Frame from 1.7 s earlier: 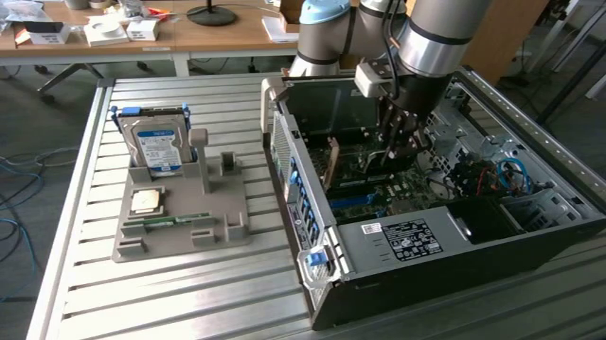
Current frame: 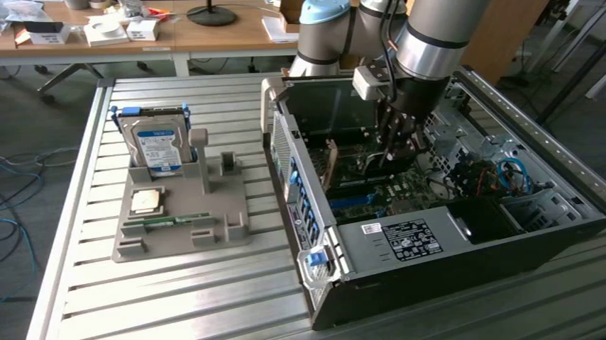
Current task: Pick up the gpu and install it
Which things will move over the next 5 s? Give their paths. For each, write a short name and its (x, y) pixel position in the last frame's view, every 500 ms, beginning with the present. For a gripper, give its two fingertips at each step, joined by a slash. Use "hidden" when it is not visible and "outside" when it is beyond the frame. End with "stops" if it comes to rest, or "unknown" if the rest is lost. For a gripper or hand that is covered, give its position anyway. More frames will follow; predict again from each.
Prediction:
gripper: (382, 156)/(386, 163) (380, 157)/(384, 164) (378, 159)/(383, 166) (377, 162)/(381, 169) (376, 164)/(380, 171) stops

